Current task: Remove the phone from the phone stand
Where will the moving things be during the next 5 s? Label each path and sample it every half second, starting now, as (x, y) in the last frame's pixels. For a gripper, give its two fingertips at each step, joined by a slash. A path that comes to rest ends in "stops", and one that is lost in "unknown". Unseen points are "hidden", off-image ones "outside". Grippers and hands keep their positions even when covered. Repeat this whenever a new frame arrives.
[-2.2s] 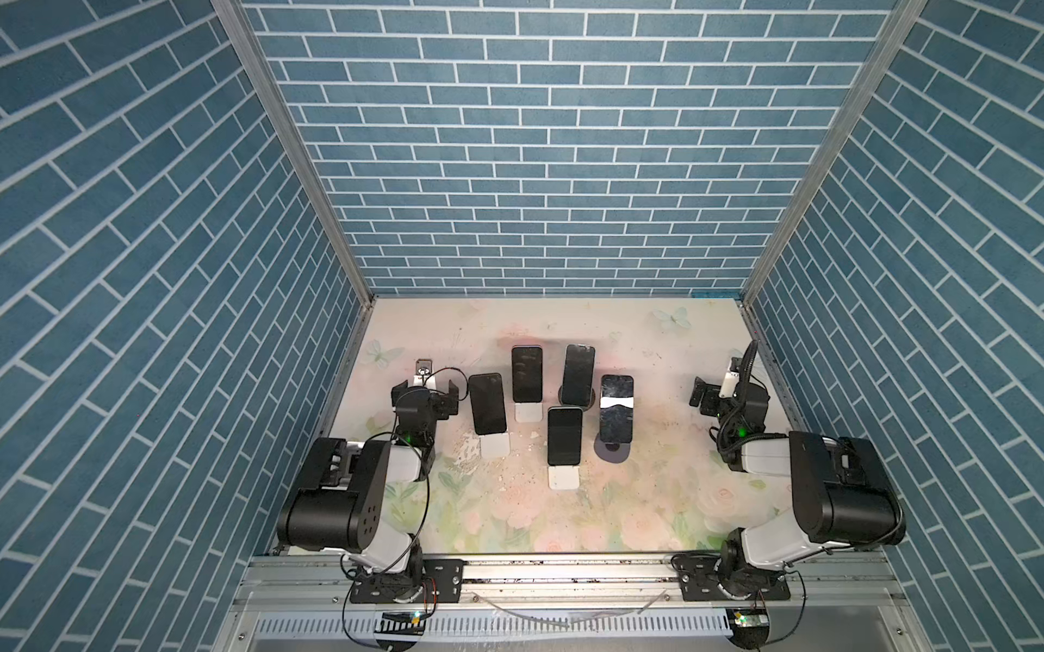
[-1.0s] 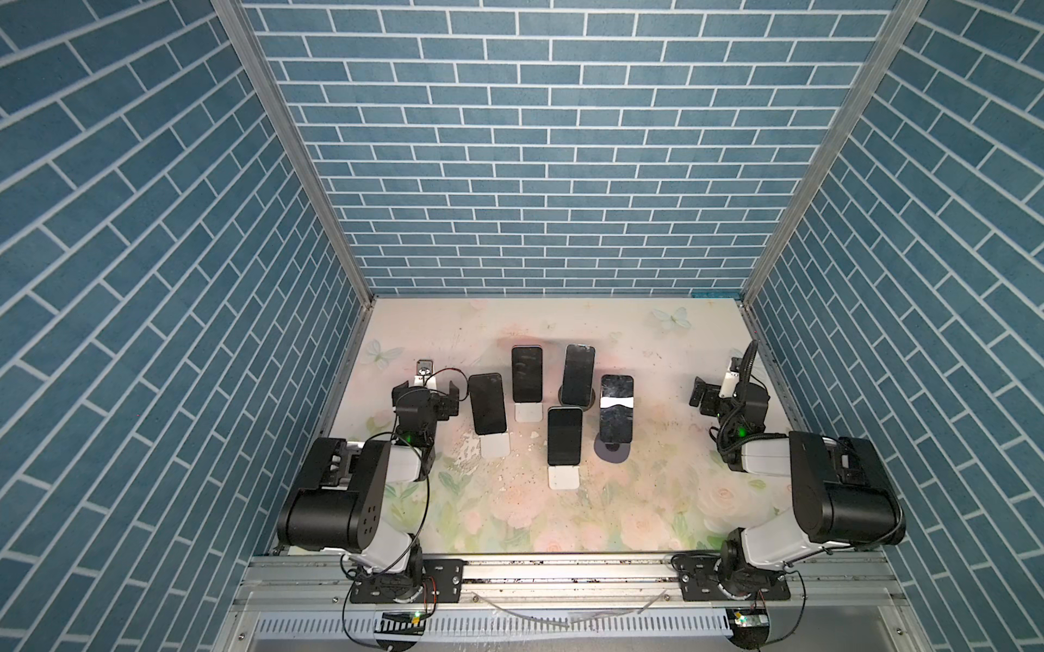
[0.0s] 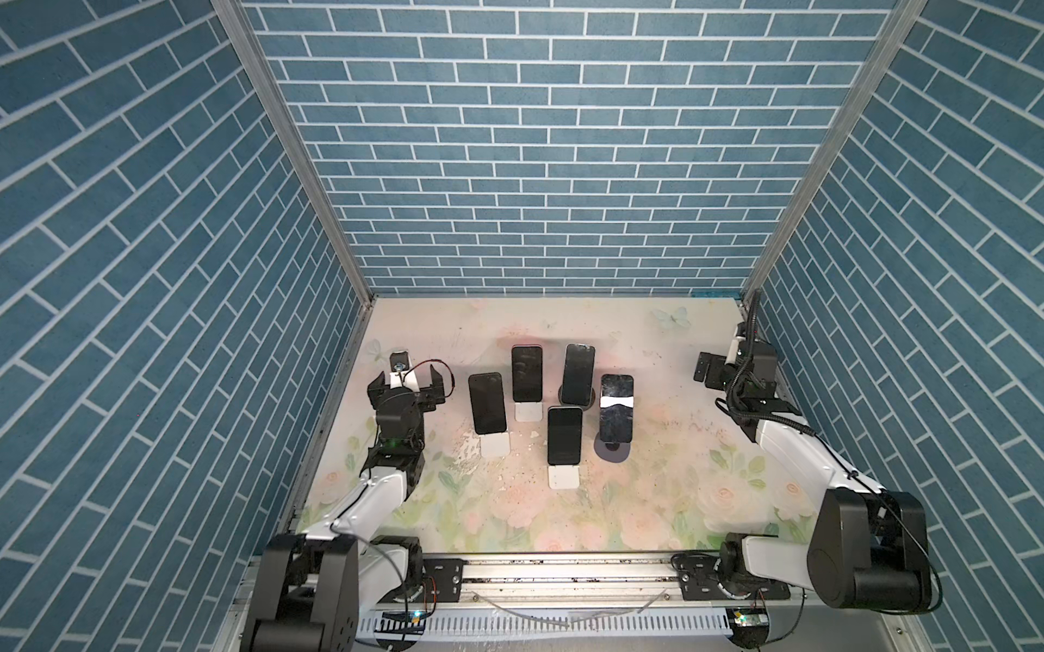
black phone with glossy screen: (617, 409) (617, 409) (617, 409) (617, 409) (617, 409) (617, 409) (617, 404) (619, 392) (636, 378) (654, 375) (643, 390)
robot's left gripper: (386, 373)/(430, 368) (391, 380)/(433, 365) (431, 374)/(470, 363) (461, 371)/(499, 364) (471, 357)/(508, 352) (478, 350)/(514, 346) (480, 345)/(517, 341) (478, 344)/(516, 341) (479, 341)/(517, 339) (484, 339)/(521, 339) (499, 341)/(537, 342)
robot's right gripper: (701, 357)/(742, 364) (682, 365)/(725, 375) (644, 379)/(685, 387) (611, 381)/(651, 384) (598, 386)/(639, 385) (599, 393)/(636, 393) (598, 397)/(628, 397) (594, 386)/(623, 385) (624, 357)/(654, 361) (641, 355)/(671, 358) (626, 377)/(653, 379)

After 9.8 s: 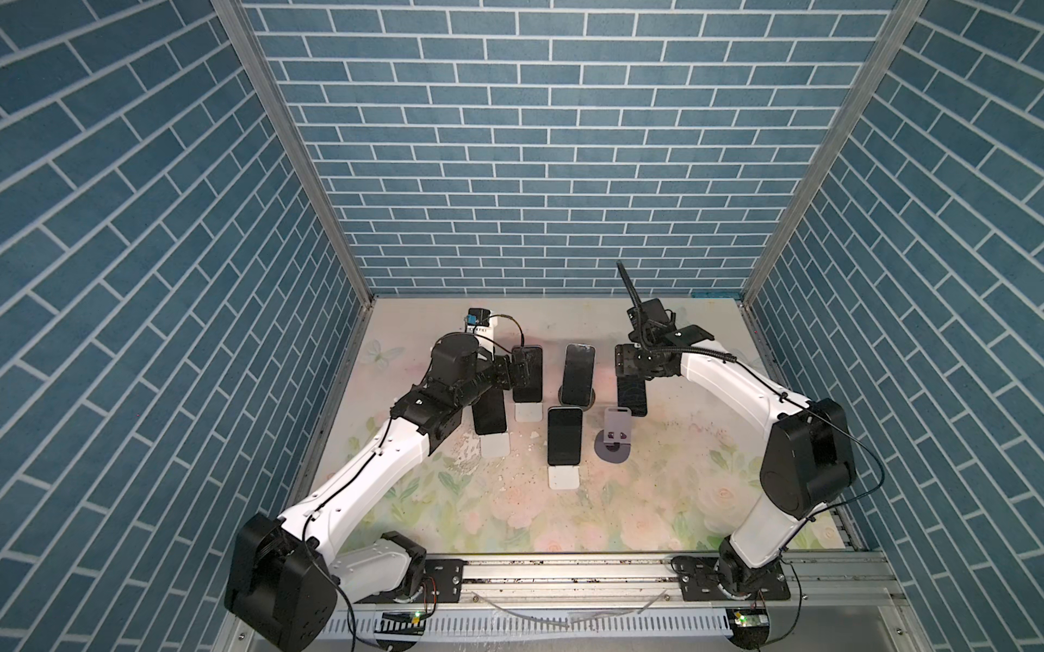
purple-grey phone stand with round base: (613, 435) (613, 435) (613, 435) (613, 434) (613, 432) (613, 429) (643, 405) (669, 381) (667, 350) (661, 339) (659, 341)
robot's right gripper: (617, 365)/(647, 365) (603, 396)/(635, 393) (595, 411)/(626, 409) (597, 424)/(626, 422) (601, 428)/(625, 427) (601, 425)/(625, 424) (629, 397)/(654, 399) (663, 377)/(688, 379) (659, 335)/(681, 339) (652, 332)/(673, 335) (651, 335)/(671, 337)

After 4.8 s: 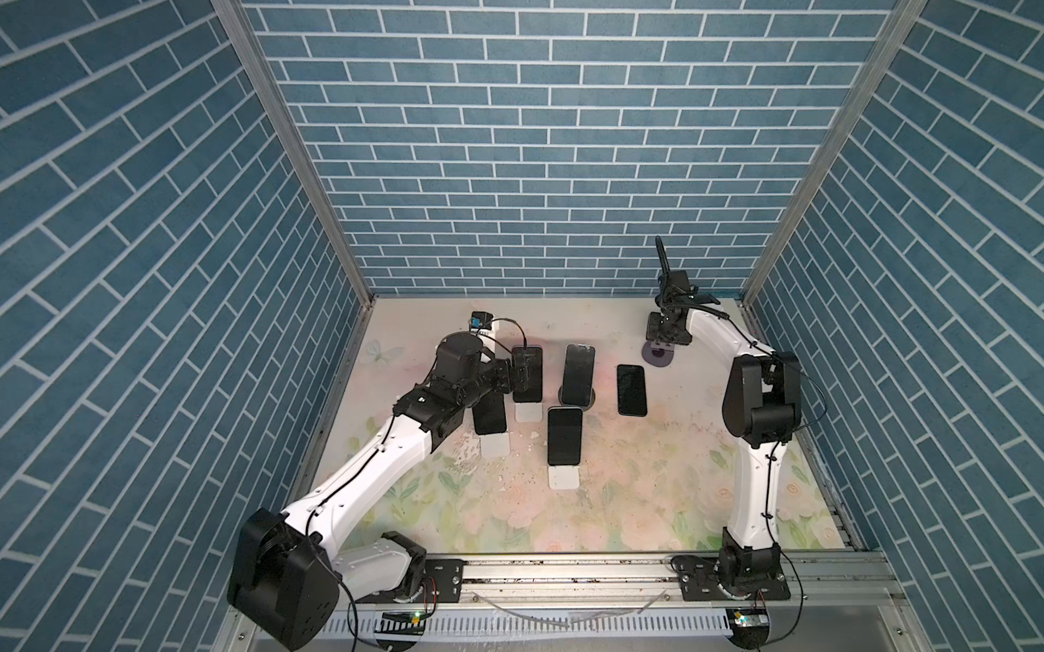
robot's left gripper: (494, 355)/(533, 359) (492, 356)/(532, 360) (492, 355)/(532, 360) (491, 359)/(533, 364) (496, 357)/(538, 364) (498, 354)/(541, 363) (497, 360)/(540, 369) (494, 368)/(537, 377) (478, 374)/(523, 383) (467, 374)/(512, 382) (460, 381)/(506, 390)
robot's right gripper: (651, 334)/(672, 336) (651, 334)/(671, 336) (650, 332)/(676, 335) (662, 313)/(690, 317) (662, 339)/(690, 344) (640, 355)/(668, 359) (621, 364)/(651, 366) (604, 391)/(639, 389) (577, 414)/(618, 406) (556, 434)/(597, 420) (542, 436)/(583, 421)

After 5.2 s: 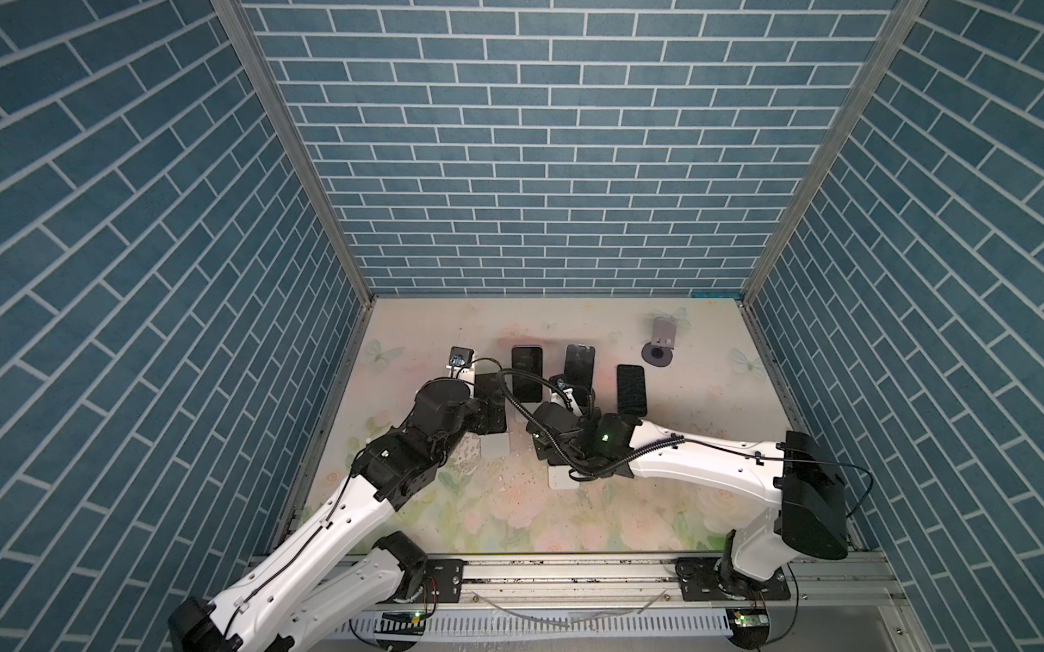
black phone: (564, 437) (564, 437) (564, 436) (566, 429) (574, 414) (618, 400) (659, 404) (678, 411) (680, 412) (675, 412) (671, 409)
robot's left gripper: (458, 382)/(504, 391) (461, 382)/(506, 392) (463, 381)/(508, 391) (463, 381)/(508, 391) (470, 381)/(514, 393) (479, 375)/(522, 386) (490, 368)/(532, 380) (503, 359)/(545, 373) (507, 356)/(548, 371) (509, 354)/(550, 369) (511, 349)/(552, 367)
robot's right gripper: (539, 432)/(580, 419) (543, 426)/(577, 418) (544, 424)/(575, 418) (540, 419)/(571, 411) (557, 405)/(589, 397) (603, 382)/(637, 380) (647, 388)/(680, 390) (660, 395)/(690, 399) (666, 395)/(694, 401) (661, 397)/(688, 402) (655, 393)/(681, 398)

